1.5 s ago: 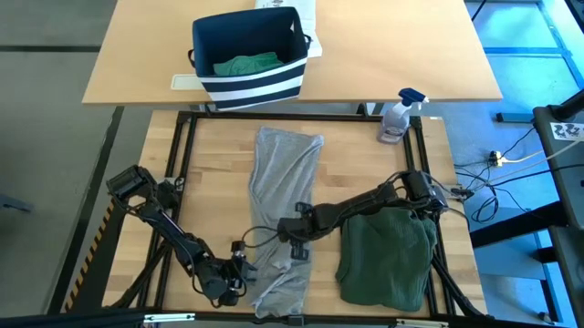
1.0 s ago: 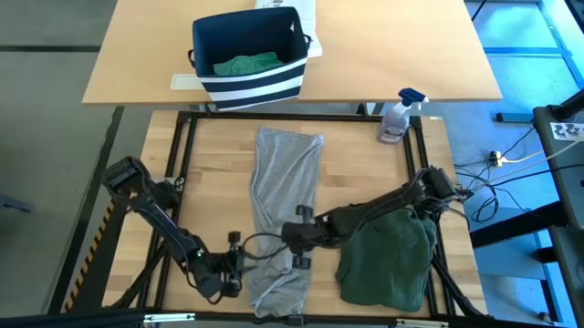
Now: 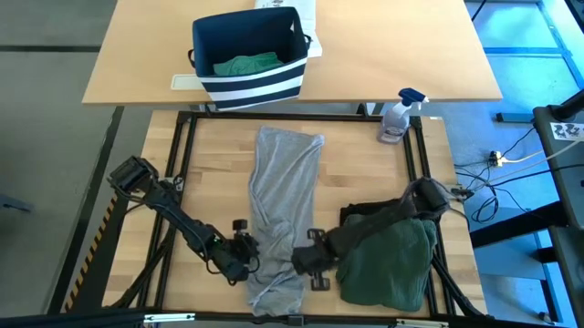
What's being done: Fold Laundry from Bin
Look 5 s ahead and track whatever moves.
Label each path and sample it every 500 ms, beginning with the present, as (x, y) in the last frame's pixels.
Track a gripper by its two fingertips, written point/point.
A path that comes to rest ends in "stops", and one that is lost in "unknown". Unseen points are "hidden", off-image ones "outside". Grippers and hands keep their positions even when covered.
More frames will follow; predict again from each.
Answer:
robot's left gripper: (257, 245)/(257, 253) (257, 245)/(256, 253) (258, 243)/(258, 251) (257, 244)/(257, 252) (253, 248)/(252, 256) (234, 280)/(230, 288) (244, 294)/(240, 300) (248, 277)/(245, 282) (245, 280)/(237, 292) (255, 285)/(245, 293) (261, 289)/(253, 295)
robot's right gripper: (310, 264)/(310, 264) (275, 259)/(275, 259) (275, 268)/(275, 268) (298, 253)/(298, 253) (307, 266)/(307, 266) (307, 285)/(306, 277) (305, 292)/(303, 273) (304, 290)/(302, 273) (304, 288)/(303, 271) (304, 288)/(303, 270) (311, 288)/(308, 271)

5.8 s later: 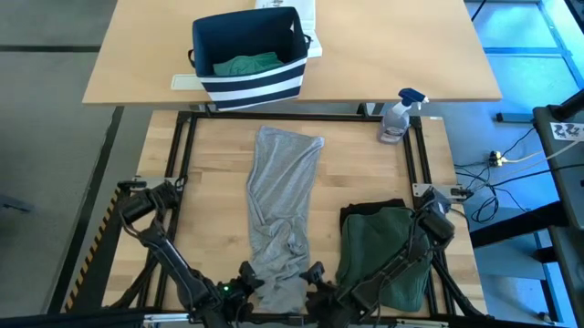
grey t-shirt: (281, 217) (281, 217) (281, 217) (280, 221) (279, 235) (278, 236) (280, 220) (281, 200) (280, 192) (278, 189) (275, 186)
robot's left gripper: (262, 283)/(262, 283) (262, 284)/(262, 284) (256, 280)/(256, 280) (247, 292)/(247, 293) (245, 311)/(245, 312) (241, 288)/(241, 289) (248, 265)/(248, 265) (252, 193)/(252, 194) (251, 171)/(251, 171) (249, 152)/(253, 161) (256, 138)/(261, 150)
robot's right gripper: (305, 292)/(300, 274) (293, 282)/(288, 261) (287, 277)/(285, 274) (290, 286)/(290, 286) (295, 301)/(295, 301) (291, 287)/(291, 287) (292, 267)/(292, 267) (300, 194)/(300, 194) (301, 175)/(301, 175) (298, 169)/(303, 162) (293, 177)/(296, 165)

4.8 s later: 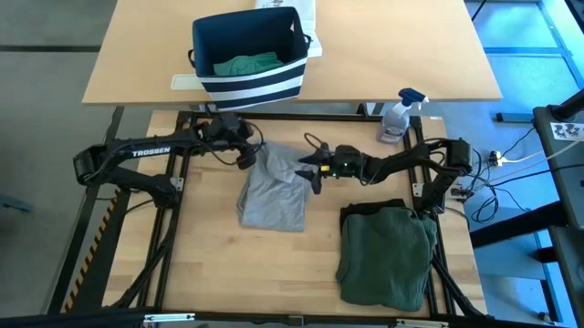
robot's left gripper: (254, 134)/(259, 147) (251, 139)/(256, 152) (256, 181)/(259, 196) (257, 196)/(260, 211) (257, 208)/(259, 222) (261, 204)/(263, 220) (255, 220)/(251, 233) (254, 220)/(248, 232) (258, 202)/(255, 212) (265, 216)/(265, 217) (271, 221)/(271, 221)
robot's right gripper: (294, 172)/(298, 162) (289, 176)/(292, 163) (284, 180)/(285, 167) (279, 178)/(279, 165) (288, 145)/(292, 137) (292, 150)/(295, 142) (296, 191)/(297, 183) (294, 195)/(296, 186) (297, 200)/(299, 191) (307, 229)/(308, 219) (297, 243)/(300, 221)

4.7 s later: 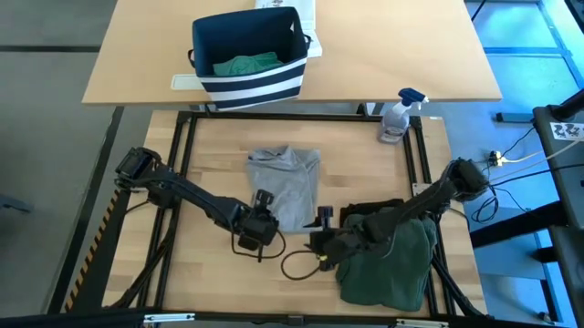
grey t-shirt: (285, 189) (285, 194) (285, 196) (284, 199) (287, 203) (288, 204) (289, 206) (289, 207) (290, 207) (287, 207) (285, 207)
robot's left gripper: (270, 218)/(270, 218) (271, 219)/(271, 220) (279, 217)/(279, 218) (273, 224)/(273, 225) (258, 216)/(256, 229) (252, 215)/(251, 232) (260, 216)/(255, 229) (271, 214)/(263, 225) (266, 216)/(257, 224) (256, 216)/(246, 223) (251, 219)/(241, 228)
robot's right gripper: (304, 243)/(304, 226) (291, 243)/(295, 220) (291, 232)/(298, 212) (303, 219)/(304, 217) (302, 221)/(302, 221) (302, 221)/(302, 221) (302, 219)/(302, 219) (302, 218)/(302, 217) (301, 218)/(302, 217) (301, 214)/(301, 214) (300, 213)/(300, 212)

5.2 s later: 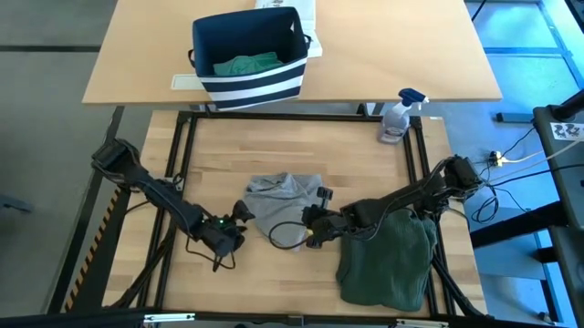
grey t-shirt: (286, 207) (286, 207) (291, 208) (310, 214) (329, 212) (346, 199) (360, 207) (382, 198) (385, 218) (382, 240) (381, 251)
robot's left gripper: (254, 218)/(246, 229) (261, 212)/(253, 221) (268, 212)/(263, 218) (278, 217)/(278, 217) (298, 208)/(298, 208) (314, 189)/(314, 189) (328, 195)/(328, 195) (359, 189)/(359, 189) (364, 215)/(364, 216) (362, 240)/(356, 248) (361, 247)/(354, 257)
robot's right gripper: (300, 213)/(300, 212) (300, 213)/(300, 212) (300, 212)/(300, 212) (317, 202)/(317, 202) (350, 201)/(350, 201) (375, 187)/(375, 186) (378, 192)/(378, 192) (399, 183)/(399, 183) (402, 211)/(402, 210) (413, 258)/(413, 258) (414, 287)/(416, 283)

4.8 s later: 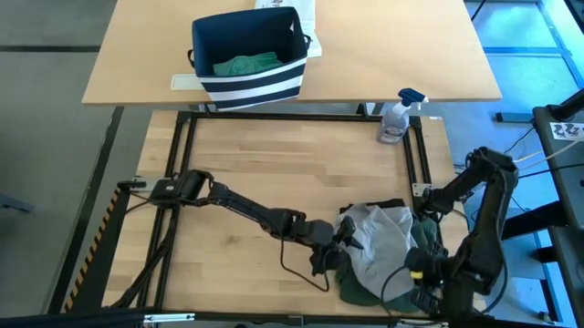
robot's left gripper: (361, 249)/(354, 259) (360, 238)/(353, 249) (347, 245)/(337, 256) (339, 244)/(331, 256) (334, 243)/(327, 254) (318, 227)/(313, 240) (314, 227)/(310, 241) (310, 231)/(307, 244) (308, 232)/(304, 245) (309, 226)/(306, 240) (308, 226)/(306, 240)
robot's right gripper: (411, 280)/(411, 279) (413, 292)/(418, 282) (411, 313)/(416, 295) (401, 312)/(403, 293) (393, 318)/(391, 296) (404, 325)/(403, 304) (391, 301)/(392, 280) (369, 251)/(374, 233) (379, 223)/(384, 215) (379, 222)/(385, 212) (378, 216)/(378, 215)

